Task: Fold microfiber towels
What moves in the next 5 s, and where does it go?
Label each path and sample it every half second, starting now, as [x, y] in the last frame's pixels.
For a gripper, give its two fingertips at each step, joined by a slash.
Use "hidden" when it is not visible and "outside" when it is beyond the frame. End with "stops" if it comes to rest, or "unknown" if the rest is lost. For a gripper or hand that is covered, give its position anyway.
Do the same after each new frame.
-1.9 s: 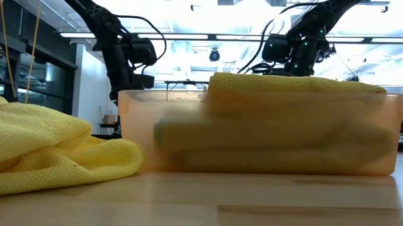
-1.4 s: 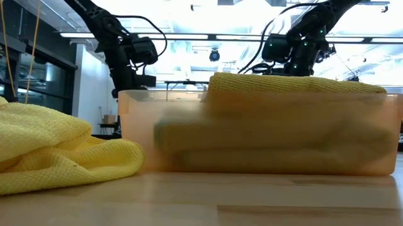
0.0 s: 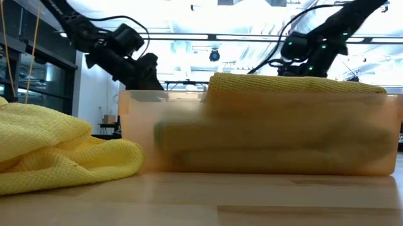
robot's left gripper: [164, 106]/[169, 99] [165, 100]/[169, 93] [172, 96]/[172, 92] [173, 93]/[172, 91] [191, 56]/[194, 49] [182, 71]/[184, 64] [154, 117]/[152, 119] [145, 132]/[142, 135] [140, 145]/[136, 149] [134, 149]/[133, 150] [133, 150]/[133, 150]
robot's right gripper: [284, 116]/[289, 119] [278, 96]/[284, 103] [278, 96]/[284, 102] [282, 101]/[288, 106] [287, 102]/[293, 105] [285, 100]/[290, 103] [285, 100]/[290, 103] [285, 100]/[290, 103] [285, 100]/[289, 104] [287, 132]/[285, 131] [293, 151]/[286, 147]

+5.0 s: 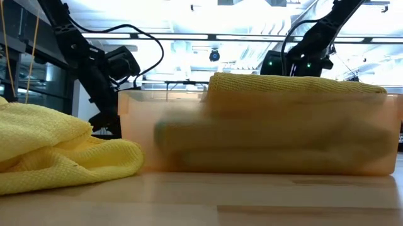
robot's left gripper: [133, 150]/[133, 150] [131, 151]/[130, 152] [135, 142]/[132, 146] [134, 128]/[135, 128] [123, 144]/[134, 136] [135, 144]/[147, 133] [135, 144]/[147, 133] [136, 143]/[147, 132] [145, 138]/[155, 127] [148, 142]/[154, 138] [155, 142]/[156, 142]
robot's right gripper: [293, 151]/[286, 147] [296, 150]/[292, 147] [294, 141]/[290, 140] [288, 114]/[290, 119] [294, 125]/[304, 135] [292, 133]/[304, 142] [284, 140]/[297, 149] [286, 148]/[295, 153] [305, 145]/[305, 145] [299, 117]/[299, 117] [288, 108]/[288, 108]

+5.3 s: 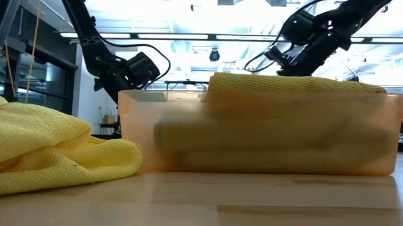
robot's left gripper: [162, 150]/[162, 150] [165, 147]/[165, 147] [165, 147]/[165, 147] [165, 147]/[165, 147] [164, 145]/[164, 145] [166, 109]/[166, 109] [190, 117]/[190, 117] [182, 144]/[182, 144] [180, 131]/[180, 131] [178, 97]/[178, 96] [183, 108]/[184, 107]
robot's right gripper: [270, 100]/[270, 100] [226, 110]/[226, 110] [186, 116]/[186, 116] [187, 123]/[187, 123] [185, 104]/[192, 115] [226, 114]/[234, 122] [229, 130]/[229, 131] [234, 139]/[234, 139] [242, 137]/[242, 137] [253, 113]/[253, 113] [253, 120]/[256, 123]

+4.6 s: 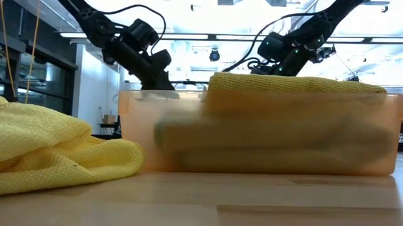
robot's left gripper: [179, 99]/[179, 99] [182, 109]/[183, 109] [175, 121]/[172, 125] [174, 143]/[169, 148] [175, 131]/[172, 134] [178, 96]/[180, 93] [171, 79]/[174, 70] [168, 79]/[171, 69] [169, 78]/[171, 69] [169, 78]/[171, 69] [170, 83]/[173, 77]
robot's right gripper: [253, 113]/[253, 113] [251, 123]/[256, 128] [243, 121]/[248, 127] [243, 121]/[248, 127] [240, 118]/[249, 127] [240, 123]/[251, 133] [237, 130]/[249, 140] [236, 136]/[249, 145] [230, 134]/[242, 144] [229, 143]/[242, 151] [253, 147]/[254, 147]

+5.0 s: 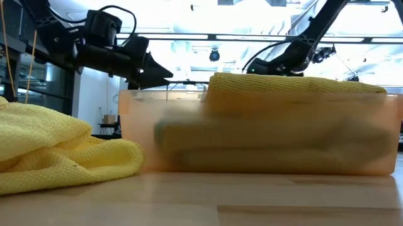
robot's left gripper: [170, 83]/[173, 77] [185, 108]/[187, 108] [193, 148]/[193, 148] [195, 147]/[195, 147] [194, 147]/[194, 147] [195, 147]/[195, 147] [196, 146]/[196, 146] [191, 128]/[191, 128] [218, 112]/[218, 112] [209, 131]/[209, 131] [201, 124]/[201, 124]
robot's right gripper: [253, 147]/[254, 147] [271, 136]/[271, 136] [265, 133]/[265, 133] [252, 128]/[252, 128] [226, 118]/[226, 118] [210, 121]/[210, 121] [200, 106]/[208, 118] [225, 105]/[236, 117] [235, 122]/[247, 132] [235, 122]/[247, 132] [234, 125]/[248, 138]

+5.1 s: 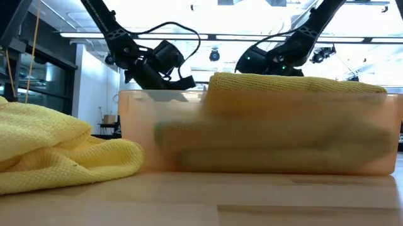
gray microfiber towel: hidden hidden hidden hidden hidden [236, 59] [183, 57] [203, 94] [209, 104] [213, 108] [213, 108]
robot's left gripper: [197, 128]/[197, 128] [199, 134]/[199, 134] [201, 139]/[201, 139] [194, 97]/[194, 97] [169, 32]/[169, 32] [168, 28]/[168, 28] [168, 35]/[168, 35] [167, 36]/[167, 36] [167, 36]/[167, 36] [165, 43]/[165, 43] [186, 32]/[186, 32]
robot's right gripper: [229, 129]/[244, 141] [219, 131]/[234, 143] [220, 139]/[234, 150] [239, 143]/[240, 144] [264, 98]/[264, 98] [243, 31]/[243, 31] [185, 20]/[185, 20] [219, 90]/[219, 90] [220, 95]/[228, 101] [243, 84]/[266, 96] [322, 73]/[336, 81]

